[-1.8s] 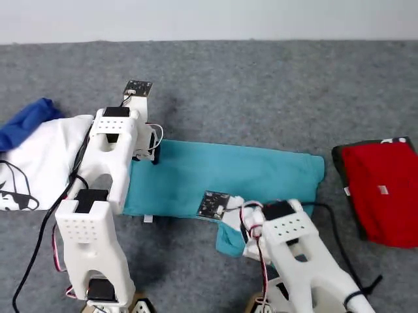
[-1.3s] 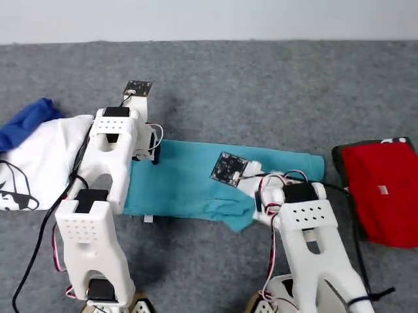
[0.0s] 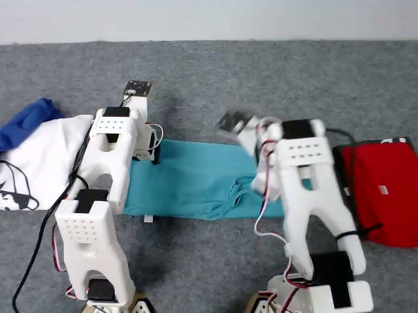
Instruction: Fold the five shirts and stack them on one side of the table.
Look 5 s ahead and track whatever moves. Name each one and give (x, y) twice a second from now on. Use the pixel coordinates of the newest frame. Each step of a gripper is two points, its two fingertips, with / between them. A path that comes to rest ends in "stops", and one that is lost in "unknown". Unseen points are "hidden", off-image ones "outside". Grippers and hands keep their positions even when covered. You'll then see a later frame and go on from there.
left gripper: (155, 164)/(136, 161) (155, 164)/(136, 161) (155, 164)/(136, 161) (155, 164)/(136, 161) (155, 164)/(136, 161) (155, 164)/(136, 161) (155, 164)/(136, 161) (145, 166)/(125, 165) (127, 170)/(108, 171) (125, 170)/(108, 171) (125, 171)/(115, 171)
right gripper: (257, 184)/(262, 180) (243, 192)/(248, 186) (237, 186)/(243, 182) (227, 191)/(237, 183) (217, 188)/(227, 182) (235, 179)/(245, 172) (261, 178)/(271, 173) (264, 177)/(274, 172) (269, 171)/(279, 165) stops

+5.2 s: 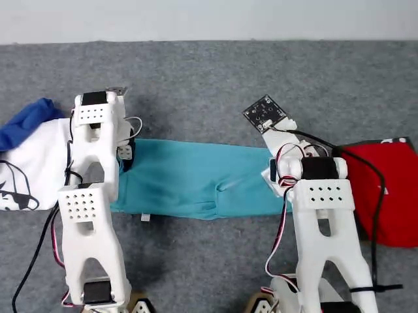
teal shirt: (215, 179) (225, 180) (245, 179) (258, 179) (266, 179) (268, 178) (270, 175) (270, 176) (269, 178) (268, 180) (268, 181)
left gripper: (125, 171)/(120, 170) (157, 169)/(152, 168) (221, 160)/(216, 156) (273, 164)/(268, 160) (299, 177)/(295, 173) (302, 184)/(296, 177) (309, 179)/(297, 165) (286, 167)/(274, 156) (256, 155)/(246, 149) (232, 145)/(223, 144) (231, 149)/(223, 147)
right gripper: (270, 173)/(280, 168) (301, 181)/(312, 177) (310, 188)/(321, 185) (336, 194)/(346, 194) (352, 198)/(362, 200) (362, 200)/(372, 202) (363, 200)/(374, 202) (341, 194)/(352, 194) (313, 186)/(324, 184) (291, 181)/(303, 177) (293, 190)/(304, 186)

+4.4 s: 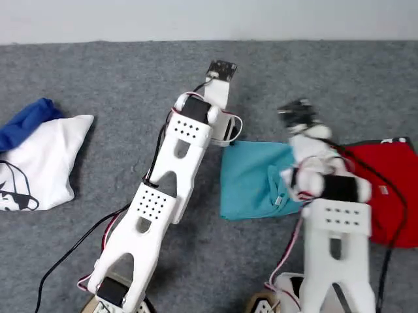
teal shirt: (268, 179) (268, 181) (269, 183) (271, 184) (273, 183) (273, 183) (273, 181) (276, 171) (310, 150) (383, 134) (395, 164)
left gripper: (232, 145)/(223, 143) (231, 148)/(223, 147) (230, 151)/(223, 150) (230, 153)/(223, 151) (233, 141)/(221, 141) (241, 125)/(220, 125) (248, 116)/(220, 116) (248, 116)/(220, 116) (248, 116)/(220, 116) (248, 117)/(220, 116) (245, 123)/(219, 122)
right gripper: (291, 179)/(302, 175) (292, 188)/(304, 184) (294, 197)/(305, 193) (309, 206)/(321, 204) (309, 196)/(322, 194) (297, 183)/(313, 180) (293, 175)/(306, 173) (298, 154)/(304, 152) (330, 124)/(335, 123) (396, 115)/(402, 117) outside

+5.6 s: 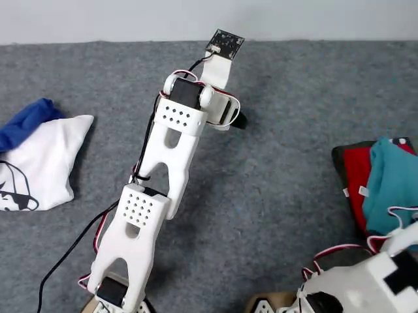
white shirt with black print: (41, 166) (41, 166) (41, 166) (41, 166) (55, 164) (191, 108) (269, 177) (270, 185) (270, 193) (266, 194) (255, 177)
left gripper: (245, 127)/(218, 125) (205, 88)/(172, 93) (71, 110)/(42, 124) (53, 147)/(25, 158) (66, 162)/(60, 163) (187, 108)/(181, 106) (269, 177)/(264, 171) (253, 193)/(248, 188) (236, 210)/(232, 204) (227, 203)/(219, 196) (208, 131)/(196, 129)
right gripper: outside outside (394, 204)/(407, 209) (394, 204)/(407, 209) (394, 204)/(407, 209) (389, 207)/(402, 213) (387, 209)/(400, 215) (364, 209)/(378, 213) (341, 208)/(356, 211) (323, 207)/(338, 210) (312, 207)/(328, 209)

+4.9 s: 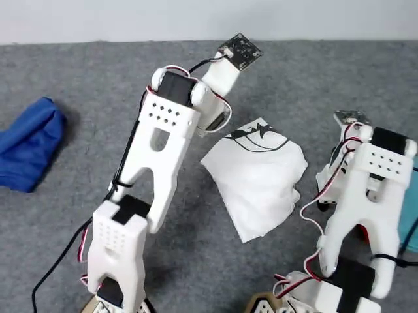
white shirt with black print: (255, 177) (255, 177) (255, 177) (256, 177) (253, 177) (250, 186) stops
left gripper: (213, 130)/(199, 127) (191, 138)/(182, 138) (150, 138)/(142, 138) (109, 138)/(101, 139) (109, 138)/(101, 139) (118, 142)/(110, 144) (123, 144)/(115, 147) (129, 146)/(121, 150) (132, 147)/(125, 151) (143, 150)/(135, 154) (176, 169)/(170, 166)
right gripper: (323, 207)/(338, 210) (271, 206)/(288, 204) (249, 214)/(261, 210) (227, 221)/(233, 216) (217, 163)/(222, 158) (267, 121)/(267, 88) (244, 167)/(247, 145) (221, 213)/(226, 201) (217, 210)/(223, 205) (258, 154)/(263, 143) (287, 155)/(293, 134)

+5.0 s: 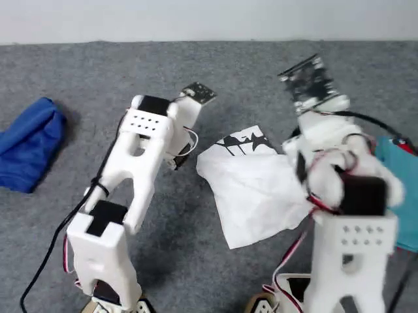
white shirt with black print: (253, 186) (253, 186) (253, 186) (264, 174) (265, 167) (239, 181) (240, 189) (243, 190) (243, 189) (252, 184) (268, 176)
right gripper: (287, 155)/(293, 134) (273, 170)/(287, 160) (272, 169)/(279, 166) (275, 144)/(281, 139) (269, 127)/(275, 121) (255, 152)/(261, 146) (275, 181)/(284, 177) (286, 196)/(299, 191) (286, 200)/(294, 197) (297, 177)/(305, 173) (317, 135)/(326, 131)

